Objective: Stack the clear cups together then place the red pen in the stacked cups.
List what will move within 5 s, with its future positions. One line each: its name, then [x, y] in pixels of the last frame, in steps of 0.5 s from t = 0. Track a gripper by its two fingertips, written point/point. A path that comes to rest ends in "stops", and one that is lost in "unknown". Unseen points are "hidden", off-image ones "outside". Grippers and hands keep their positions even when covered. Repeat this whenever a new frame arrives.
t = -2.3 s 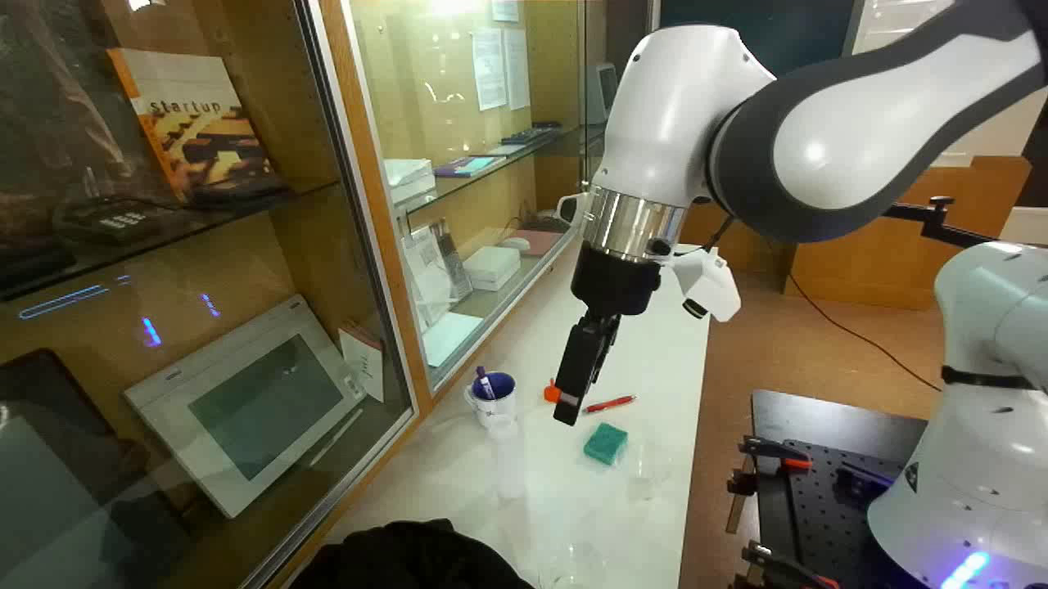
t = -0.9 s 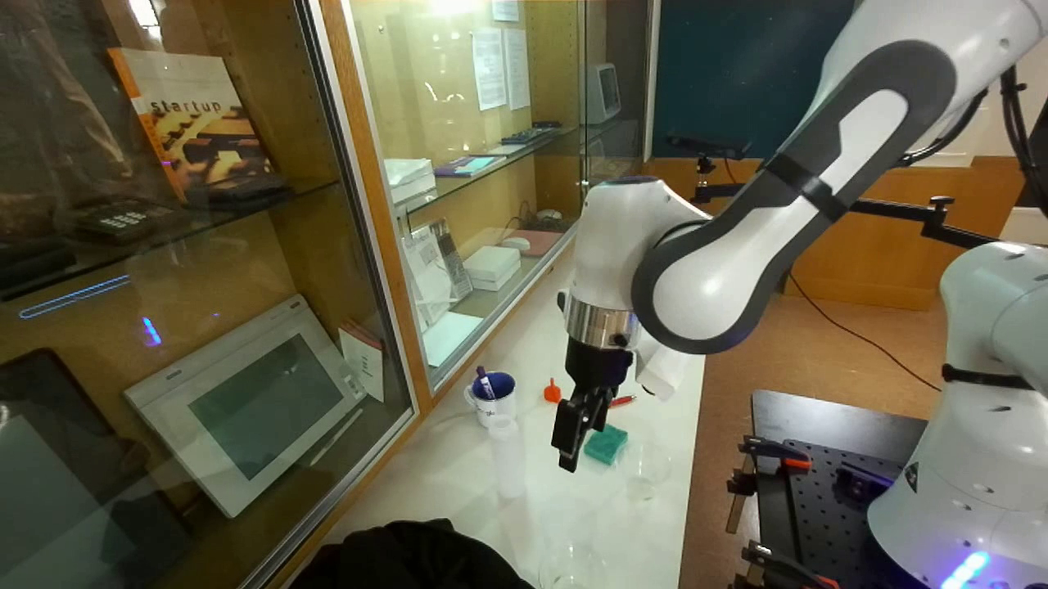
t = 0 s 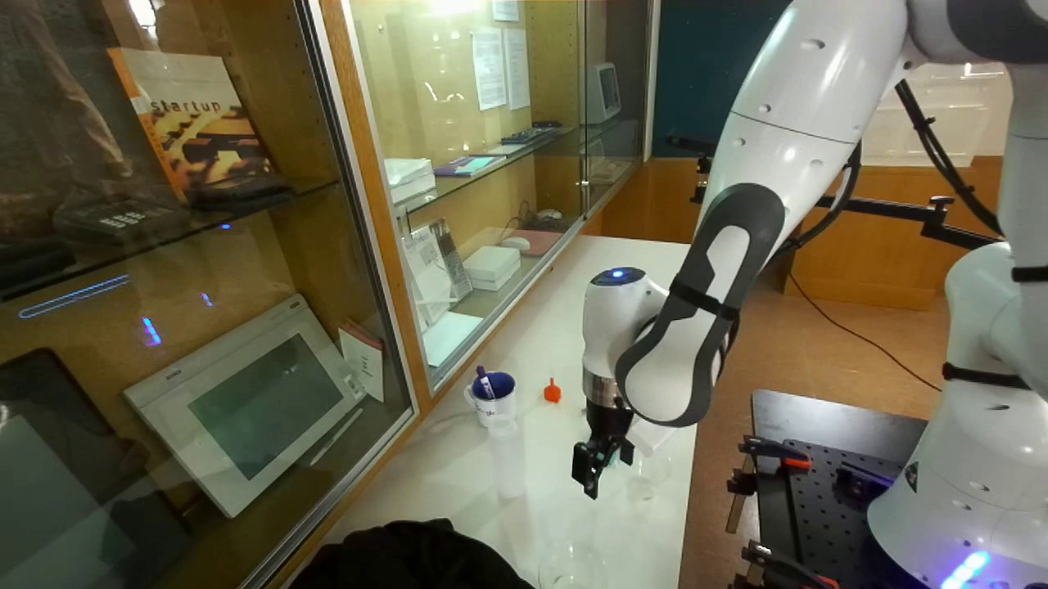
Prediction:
clear plastic cup: [647, 468] [647, 468] [647, 468] [642, 466] [629, 455] [609, 455] [594, 472] [591, 495] [583, 524] [572, 555] [572, 559]
gripper: [623, 461]/[592, 492] [642, 466]/[606, 493] [638, 469]/[607, 491] [621, 476]/[611, 483] [612, 467]/[611, 468] [596, 456]/[595, 458] [579, 494]/[579, 497] [582, 492]/[581, 495] [580, 545]/[580, 548] [569, 562]/[569, 566] [569, 572]/outside

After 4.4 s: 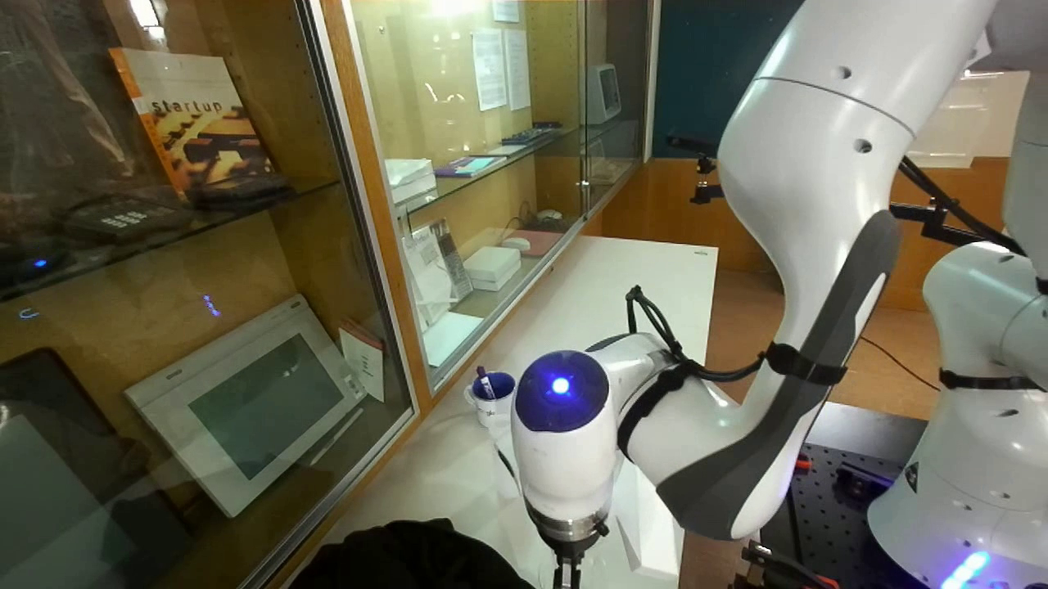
gripper: [569, 557]/[569, 561] [569, 574]/outside [568, 551]/outside [589, 475]/[579, 542] [625, 397]/[610, 442] [636, 367]/[625, 406] [641, 361]/[631, 399] [622, 337]/[626, 372] [606, 354]/[613, 387] [603, 372]/[612, 404] [606, 377]/[616, 405]

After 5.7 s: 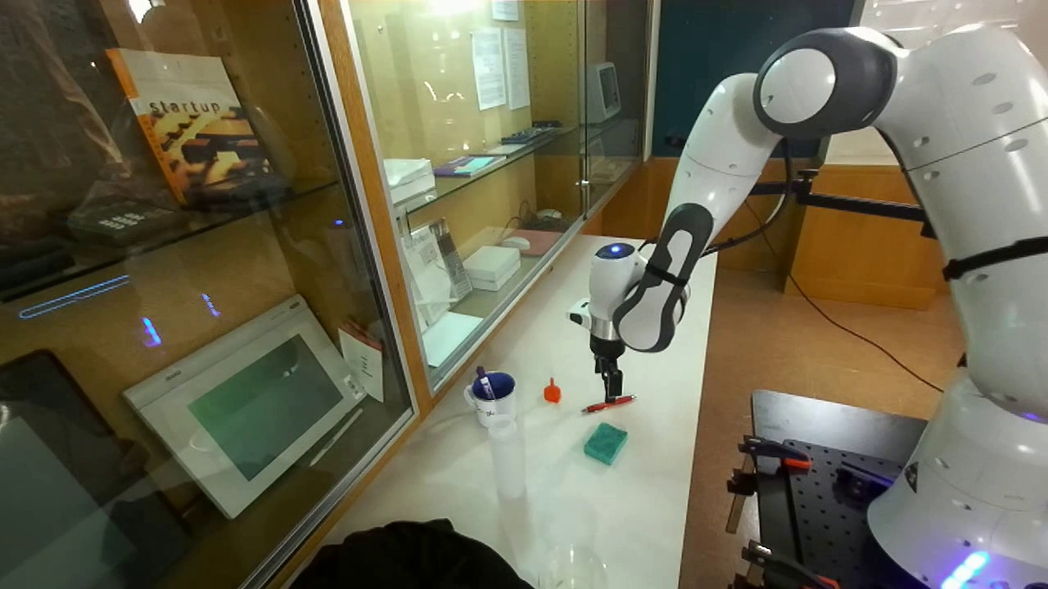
red pen: [609, 404] [609, 404] [609, 404] [608, 403] [604, 399] [600, 394] [592, 397] [566, 431] [541, 468] [540, 476] [549, 489]
gripper: [599, 372]/[609, 400] [596, 376]/[606, 404] [594, 379]/[604, 406] [595, 385]/[603, 406] [597, 396]/[599, 400] [593, 394]/[595, 399] [588, 389]/[590, 394] [562, 427]/[567, 433] [530, 467]/[537, 473] [529, 470]/[537, 476] [542, 490]/[550, 495]

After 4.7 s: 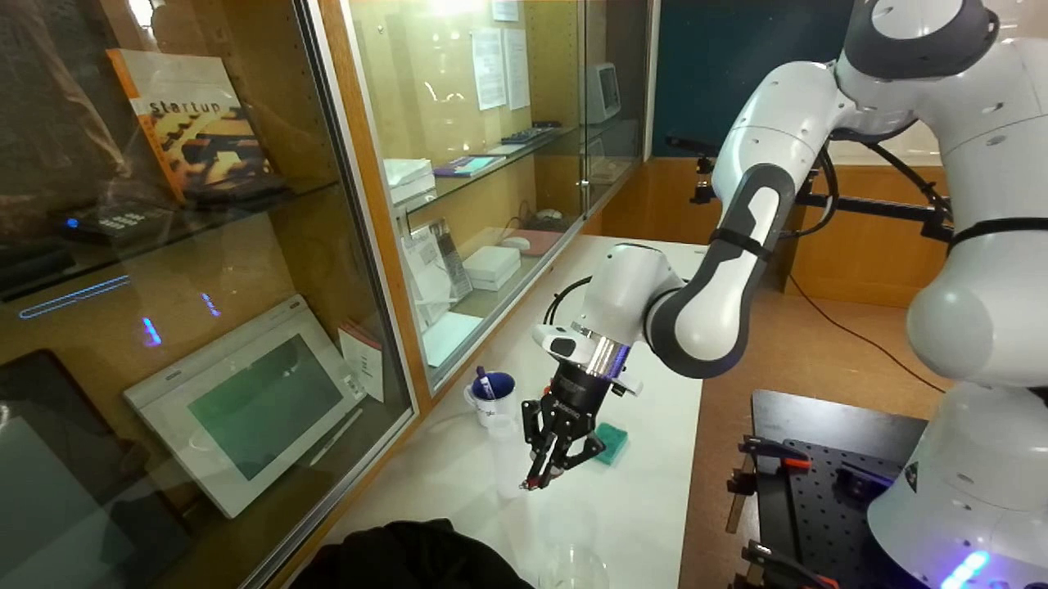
clear plastic cup: [573, 566] [573, 566] [573, 566] [573, 566] [573, 566] [573, 566] [573, 566] [574, 566] [580, 566] [593, 563] [594, 566]
clear plastic cup: [571, 573] [571, 573] [571, 573] [571, 573] [571, 573] [571, 573] [571, 573] [572, 573] [579, 572] [591, 568] [593, 571]
red pen: [539, 479] [557, 498] [570, 513] [572, 523] [567, 537] [560, 554] [555, 570] [567, 571] [586, 571] [594, 573] [591, 584]
gripper: [532, 478]/[540, 483] [551, 500]/[559, 504] [563, 515]/[572, 519] [566, 526]/[577, 529] [553, 536]/[563, 540] [538, 558]/[548, 560] [546, 571]/[556, 573] [552, 571]/[568, 575] [544, 563]/[596, 573] [544, 548]/[607, 560] [533, 539]/[592, 555]

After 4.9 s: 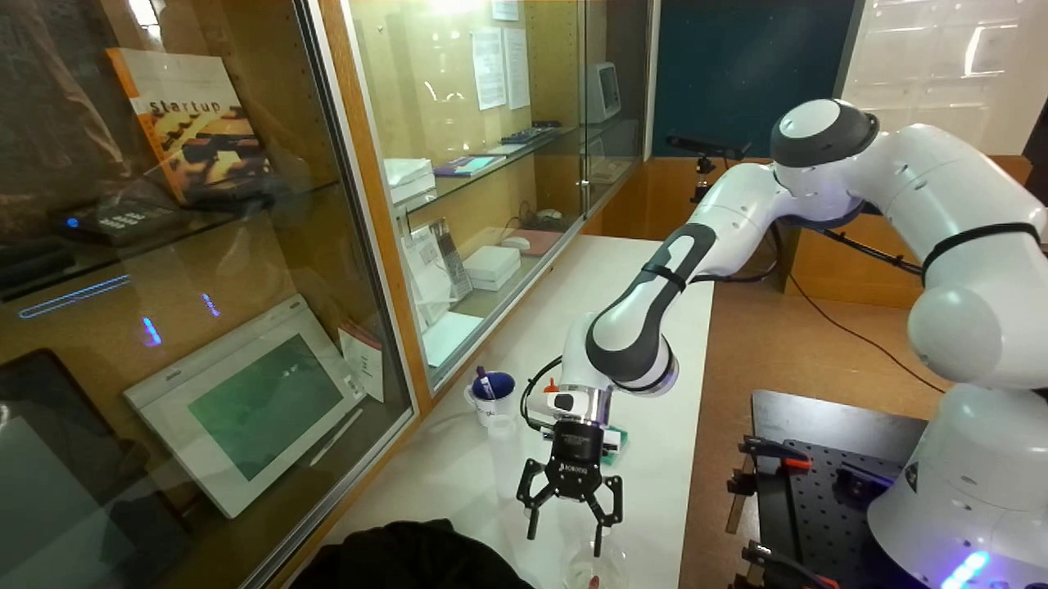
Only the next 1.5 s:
gripper: [534, 540]/[595, 555] [534, 546]/[596, 564] [532, 500]/[594, 525] [544, 455]/[591, 483]

